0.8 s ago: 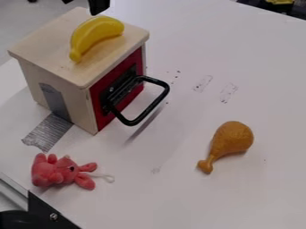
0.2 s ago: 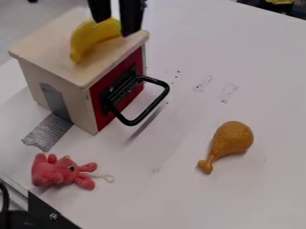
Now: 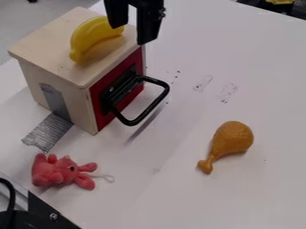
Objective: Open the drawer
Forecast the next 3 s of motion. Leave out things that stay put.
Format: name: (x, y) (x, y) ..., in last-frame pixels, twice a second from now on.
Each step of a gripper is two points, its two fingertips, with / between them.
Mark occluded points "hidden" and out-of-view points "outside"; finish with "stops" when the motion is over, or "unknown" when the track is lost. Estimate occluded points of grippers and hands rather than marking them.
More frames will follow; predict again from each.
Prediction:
red-fronted wooden drawer: (95, 77) (95, 77) (95, 77) (97, 79) (104, 82) (113, 87) (119, 89)
black robot gripper: (119, 26)/(147, 43) (136, 64)/(163, 85) (137, 108)/(165, 128) (142, 126)/(160, 138) (153, 133)/(165, 140) (165, 138)/(176, 144) (171, 140)/(183, 146)

